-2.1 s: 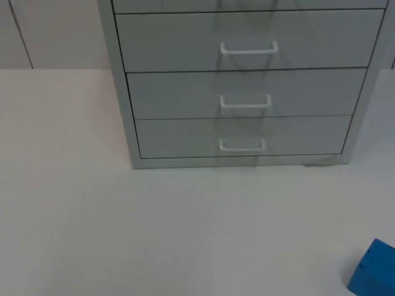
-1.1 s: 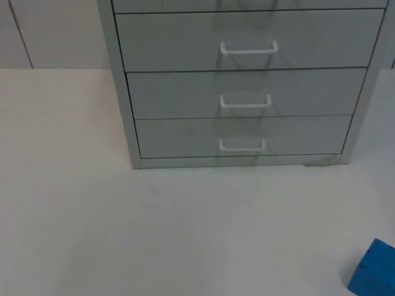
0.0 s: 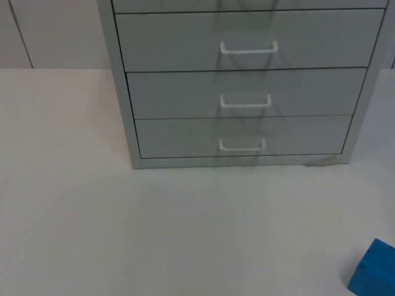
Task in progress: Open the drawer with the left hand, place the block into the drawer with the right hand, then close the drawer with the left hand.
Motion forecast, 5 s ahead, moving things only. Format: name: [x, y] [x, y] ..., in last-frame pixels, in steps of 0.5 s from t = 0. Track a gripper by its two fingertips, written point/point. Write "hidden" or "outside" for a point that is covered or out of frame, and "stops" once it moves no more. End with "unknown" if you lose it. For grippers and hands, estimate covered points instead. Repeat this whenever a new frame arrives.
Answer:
grey drawer with white handle: [243, 136] [243, 136] [243, 136] [243, 136] [243, 136] [243, 136] [243, 136] [243, 137] [243, 137] [243, 141] [247, 160]
robot's left gripper: outside outside [110, 84]/[161, 113] [215, 174]/[237, 239] [245, 158]/[247, 217] [258, 153]/[256, 197] [252, 141]/[253, 182] [253, 151]/[253, 191] [253, 158]/[253, 182] [250, 165]/[250, 168] [257, 204]/[257, 207]

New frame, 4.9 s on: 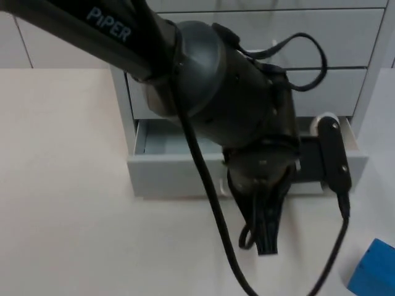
grey drawer with white handle: [246, 157] [249, 175] stops
robot's left gripper: [255, 193]/[256, 196] [260, 241]/[260, 244] [259, 251]/[260, 255] [255, 245]/[260, 276] [255, 226]/[267, 284] [266, 162]/[294, 225] [263, 121]/[305, 184] [142, 114]/[187, 161] outside outside outside

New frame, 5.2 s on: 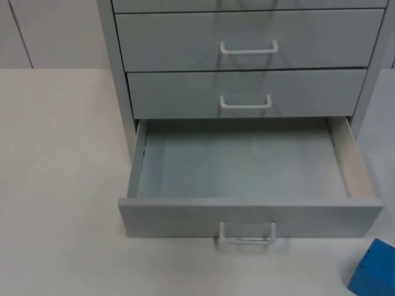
blue block: [378, 272] [378, 272] [376, 271] [372, 269] [368, 268] [388, 224] [381, 170] [363, 140] [316, 161] [277, 178] [273, 184]
robot's right gripper: outside outside outside outside [364, 293]/outside [387, 248]/outside outside [354, 157]/[394, 147] [281, 147]/[317, 147] [270, 182]/[302, 184] [257, 168]/[296, 171]

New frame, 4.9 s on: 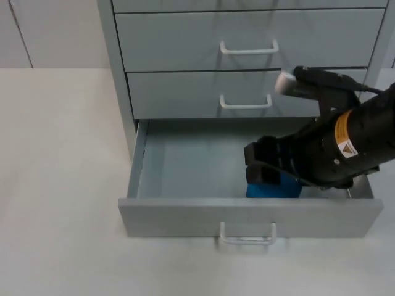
robot's left gripper: outside outside outside outside outside outside outside outside outside outside [91, 181]/[91, 181]
robot's right gripper: [258, 177]/[296, 180] [281, 88]/[325, 95] [320, 114]/[373, 102] [369, 147]/outside outside outside outside outside outside outside outside

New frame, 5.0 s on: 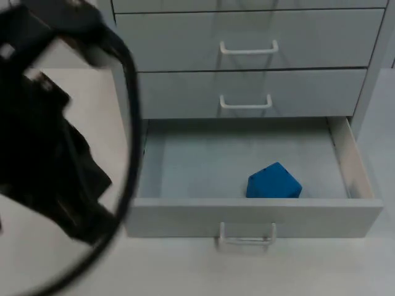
grey drawer with white handle: [249, 178] [249, 178] [249, 178] [249, 175] [248, 160] [245, 147] [243, 140] stops
blue block: [273, 184] [273, 184] [273, 184] [273, 179] [268, 151] hidden hidden hidden hidden hidden hidden
robot's left gripper: [91, 181]/[91, 181] [165, 217]/[165, 217] [226, 218]/[226, 219] [240, 224]/[240, 224] [236, 185]/[236, 185] [229, 153]/[229, 153] [206, 142]/[206, 142] [228, 162]/[229, 162] [260, 143]/[260, 144] [174, 72]/[174, 72] outside

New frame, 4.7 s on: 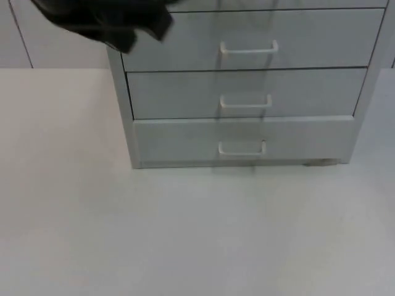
robot's left gripper: [120, 41]/[120, 41] outside outside outside outside outside outside outside outside outside outside

